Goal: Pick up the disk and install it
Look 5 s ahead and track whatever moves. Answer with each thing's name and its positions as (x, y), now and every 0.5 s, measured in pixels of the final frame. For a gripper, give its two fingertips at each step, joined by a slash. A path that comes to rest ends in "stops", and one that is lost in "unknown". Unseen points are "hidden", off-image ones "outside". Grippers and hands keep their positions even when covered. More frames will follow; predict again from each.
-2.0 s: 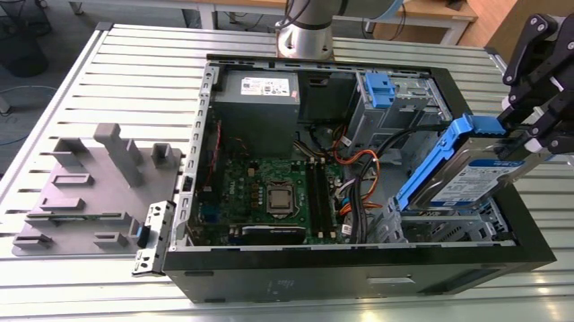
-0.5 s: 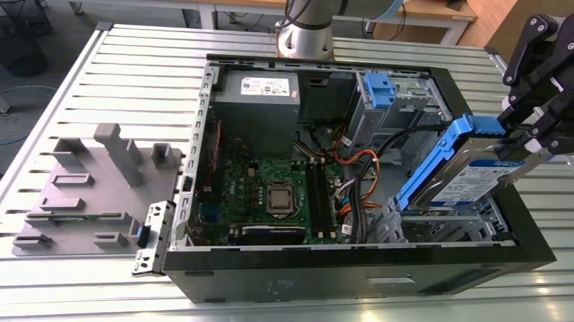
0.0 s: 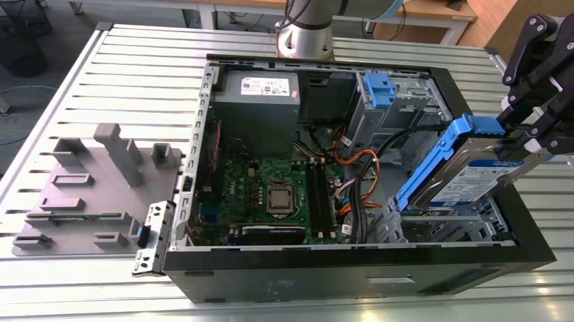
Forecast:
hard disk in blue caddy: (469, 169) (466, 172) (462, 176) (457, 181) (453, 185) (449, 188) (445, 192) (441, 196) (437, 200) (434, 203) (430, 207)
black two-finger gripper: (491, 139)/(498, 154) (488, 142)/(495, 157) (484, 146)/(490, 162) (478, 152)/(483, 167) (473, 157)/(479, 172) (469, 162)/(474, 177) (464, 167)/(469, 181) (459, 172)/(465, 186) (455, 176)/(460, 190) (451, 180)/(456, 194) (447, 184)/(452, 198)

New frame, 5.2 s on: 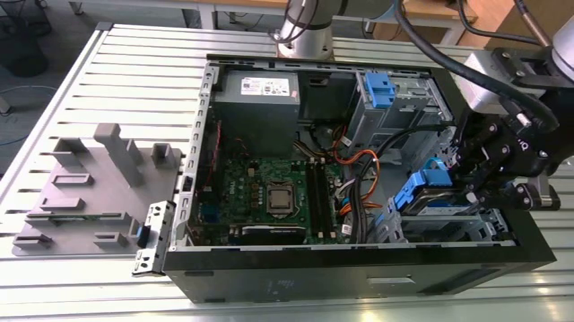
hard disk in blue caddy: (429, 208) (425, 212) (424, 214) (422, 216) (414, 225) stops
black two-finger gripper: (446, 186)/(450, 199) (442, 189)/(447, 203) (439, 189)/(445, 205) (437, 186)/(446, 207) (436, 182)/(446, 208) stops

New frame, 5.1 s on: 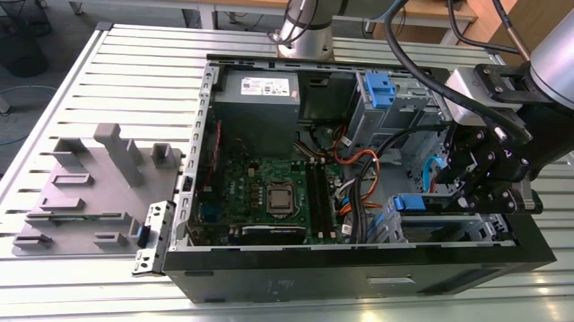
black two-finger gripper: (434, 181)/(443, 206) (437, 178)/(447, 203) (440, 174)/(450, 199) (441, 173)/(451, 198) (441, 172)/(452, 197) (440, 171)/(451, 196) (439, 168)/(450, 193) stops

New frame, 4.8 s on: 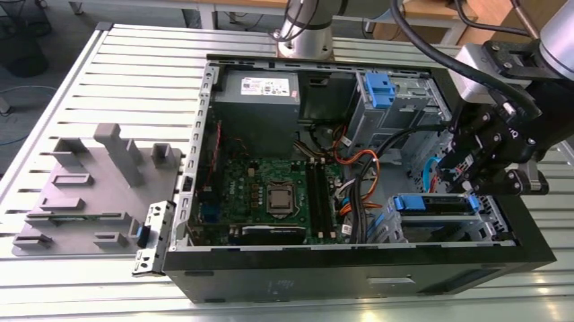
black two-finger gripper: (436, 167)/(446, 192) (435, 168)/(445, 193) (435, 169)/(445, 194) (435, 170)/(445, 195) (435, 170)/(445, 195) (435, 170)/(445, 195) (437, 173)/(444, 191) (439, 178)/(442, 186) (439, 180)/(442, 185) stops

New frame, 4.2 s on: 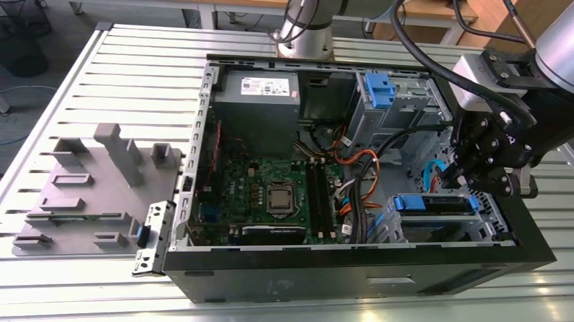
black two-finger gripper: (439, 181)/(441, 185) (439, 183)/(441, 187) (438, 185)/(440, 190) (437, 187)/(439, 192) (437, 190)/(439, 194) stops

